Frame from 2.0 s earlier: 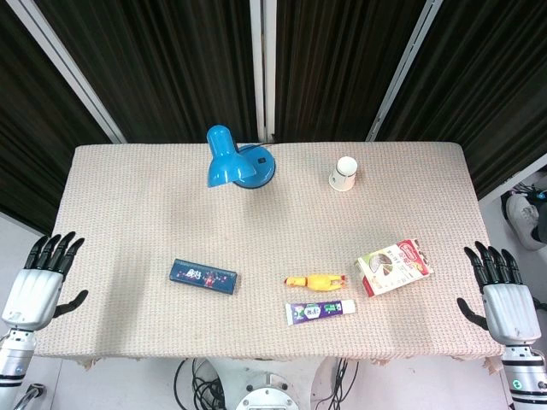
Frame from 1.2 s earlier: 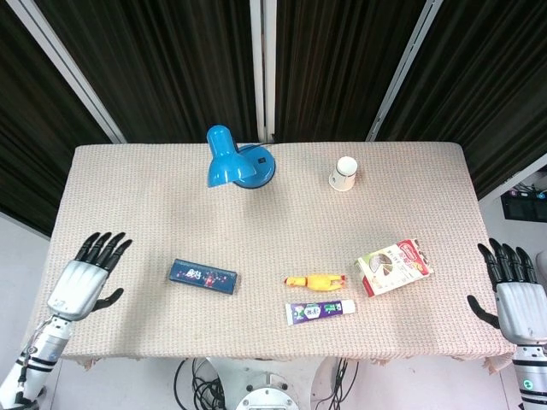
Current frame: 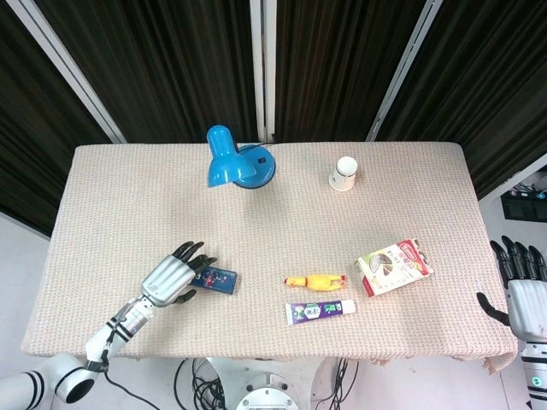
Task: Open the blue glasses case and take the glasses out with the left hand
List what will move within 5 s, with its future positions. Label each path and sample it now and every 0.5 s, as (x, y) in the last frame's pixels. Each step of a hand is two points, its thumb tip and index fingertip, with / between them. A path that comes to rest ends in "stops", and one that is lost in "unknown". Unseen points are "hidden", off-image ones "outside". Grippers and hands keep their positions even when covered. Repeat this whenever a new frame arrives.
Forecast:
left hand: (195, 291)/(216, 259) (196, 290)/(216, 260) (198, 290)/(217, 260) (199, 288)/(217, 261) (200, 290)/(216, 263) (202, 291)/(215, 265) (201, 293)/(215, 265) (198, 296)/(215, 263) (197, 288)/(211, 256) (192, 255)/(203, 225) (175, 279)/(185, 242)

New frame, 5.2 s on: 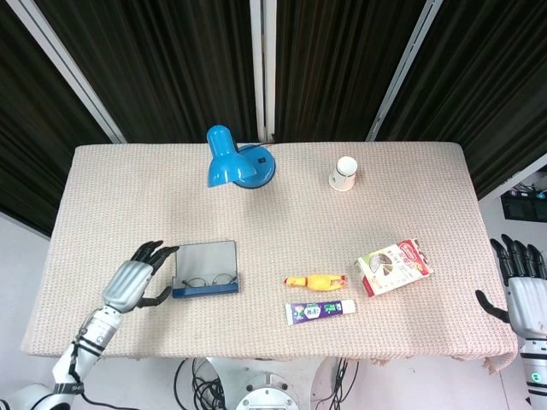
blue glasses case: (205, 269) (205, 269) (205, 269) (206, 268) (205, 264) (195, 260) (185, 256) (175, 255) (169, 256) (166, 259) (165, 260)
thin-framed glasses: (209, 282) (209, 282) (209, 282) (210, 280) (212, 275) hidden (192, 258) (186, 254) (179, 252) stops
left hand: (169, 287)/(179, 248) (190, 301)/(201, 261) (215, 298)/(228, 258) (227, 293)/(240, 253) (232, 283)/(242, 242) (226, 266)/(232, 227) (218, 249)/(220, 210) (207, 236)/(206, 198) (195, 225)/(193, 190) (186, 222)/(183, 188) (183, 230)/(191, 202)

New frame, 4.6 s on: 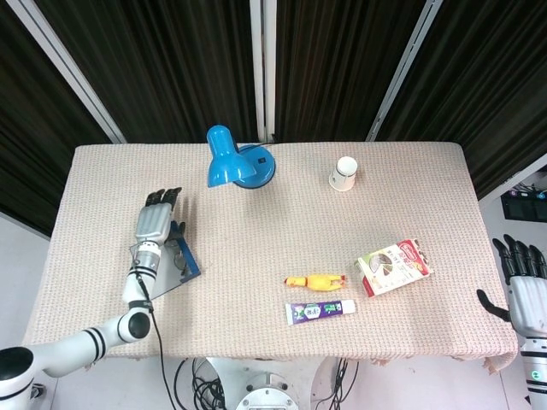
blue glasses case: (165, 260) (165, 260) (164, 261) (159, 269) (154, 279) (155, 288) stops
thin-framed glasses: (175, 251) (175, 251) (174, 252) (165, 256) (155, 265) (151, 274) stops
left hand: (184, 222)/(181, 188) (183, 232)/(195, 207) (178, 231)/(195, 214) (165, 227)/(178, 215) (146, 234)/(159, 222) (137, 249)/(151, 235) (142, 256)/(151, 228) (147, 262)/(147, 227) (151, 269)/(151, 233) (154, 272)/(154, 237) (155, 270)/(155, 238)
right hand: (479, 290)/(493, 239) (476, 291)/(490, 240) (473, 291)/(487, 239) (469, 290)/(481, 239) (465, 291)/(475, 240) (463, 291)/(474, 240) (467, 290)/(479, 238) (472, 285)/(484, 234) stops

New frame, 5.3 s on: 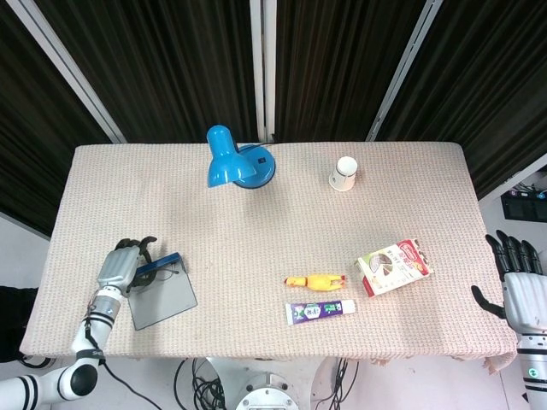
blue glasses case: (157, 291) (168, 286) (173, 279) (177, 269) (185, 261) (189, 253) (185, 249) (180, 249) (174, 249) stops
thin-framed glasses: (151, 278) (157, 278) (162, 273) (169, 265) (187, 266) (196, 264) (193, 259) (190, 258) stops
left hand: (155, 269)/(156, 239) (158, 268)/(159, 239) (163, 262)/(166, 234) (170, 253)/(176, 225) (180, 243)/(187, 217) (183, 235)/(194, 210) (180, 232)/(188, 203) (174, 235)/(171, 198) (174, 240)/(167, 200) (180, 248)/(173, 206) (175, 267)/(174, 231)

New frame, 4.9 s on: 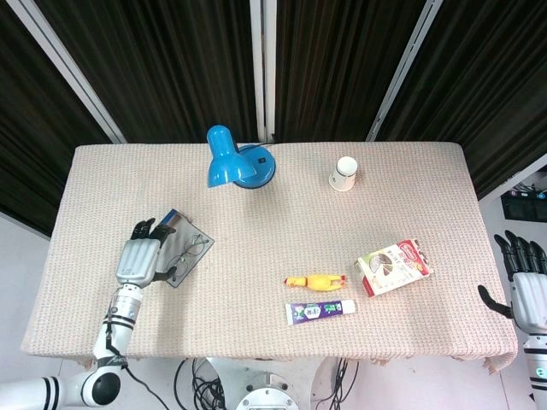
thin-framed glasses: (186, 256) (186, 256) (186, 256) (186, 256) (186, 256) (185, 256) (185, 259) (186, 259) (191, 259) (220, 278) (243, 290)
left hand: (175, 267)/(175, 231) (173, 266)/(170, 233) (184, 266)/(179, 233) (191, 266)/(184, 234) (191, 264)/(184, 235) (191, 261)/(185, 236) (191, 261)/(188, 242) (194, 261)/(190, 243) (196, 262)/(193, 249) (224, 281)/(225, 269) (247, 292)/(250, 274)
right hand: (480, 286)/(495, 235) (480, 285)/(496, 233) (478, 286)/(495, 235) (480, 289)/(497, 237) (481, 290)/(498, 238) (482, 290)/(499, 238) (483, 290)/(500, 238) (483, 290)/(501, 238) (484, 289)/(502, 237) (489, 289)/(507, 238) (496, 289)/(518, 238)

